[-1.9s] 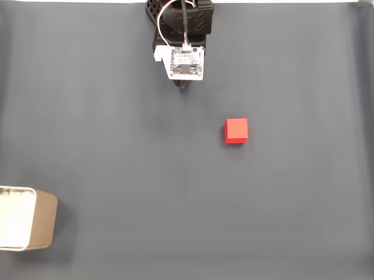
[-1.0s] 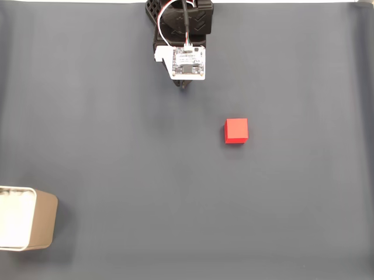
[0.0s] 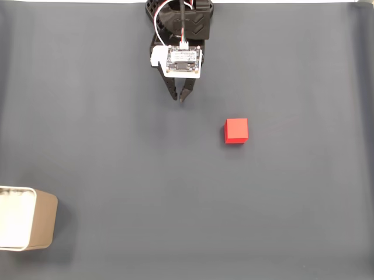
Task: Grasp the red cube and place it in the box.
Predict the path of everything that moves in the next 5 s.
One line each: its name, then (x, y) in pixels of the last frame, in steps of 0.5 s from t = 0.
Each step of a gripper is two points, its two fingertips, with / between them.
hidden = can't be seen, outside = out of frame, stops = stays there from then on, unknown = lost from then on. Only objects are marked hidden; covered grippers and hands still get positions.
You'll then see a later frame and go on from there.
black robot gripper: (175, 100)/(181, 101) (188, 98)/(195, 99) (201, 97)/(208, 97) (223, 94)/(234, 93) (229, 99)/(257, 93) (223, 115)/(269, 106) (220, 125)/(270, 116) (213, 123)/(263, 114) (212, 127)/(262, 118) (212, 130)/(261, 122) (216, 132)/(264, 123)

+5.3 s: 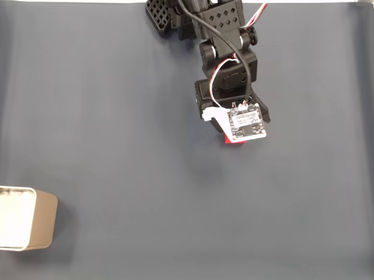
red cube: (236, 131) (236, 131) (238, 132) (237, 128) (210, 133) (164, 161) (118, 186) (73, 199) (40, 206) (12, 212) (0, 213)
black robot gripper: (221, 132)/(268, 123) (224, 135)/(271, 124) (226, 135)/(250, 131) (224, 131)/(249, 127) (198, 134)/(224, 132) (149, 160)/(181, 164) (101, 182)/(138, 193) (57, 191)/(95, 210) (29, 196)/(61, 220) (8, 203)/(31, 228) (0, 203)/(9, 230)

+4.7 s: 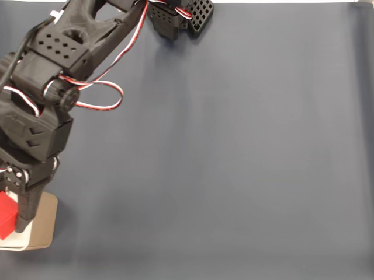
red cube: (1, 215) (0, 212) hidden hidden hidden (0, 212) (6, 212) (12, 213) (19, 213) stops
black robot gripper: (0, 205)/(19, 232) (0, 201)/(2, 229) (0, 198)/(0, 226) (0, 199)/(0, 227) (0, 200)/(1, 228) (0, 201)/(2, 228) (0, 202)/(8, 229) (0, 202)/(15, 229) (0, 202)/(22, 230) (63, 184)/(80, 202) (127, 167)/(138, 175)

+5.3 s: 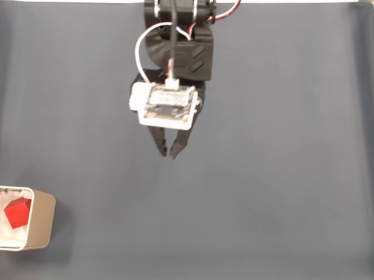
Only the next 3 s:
black robot gripper: (165, 156)/(172, 159) (177, 132)/(183, 135) (180, 116)/(186, 118) (182, 107)/(189, 108) (182, 99)/(188, 101) (180, 92)/(187, 94) (179, 86)/(186, 88)

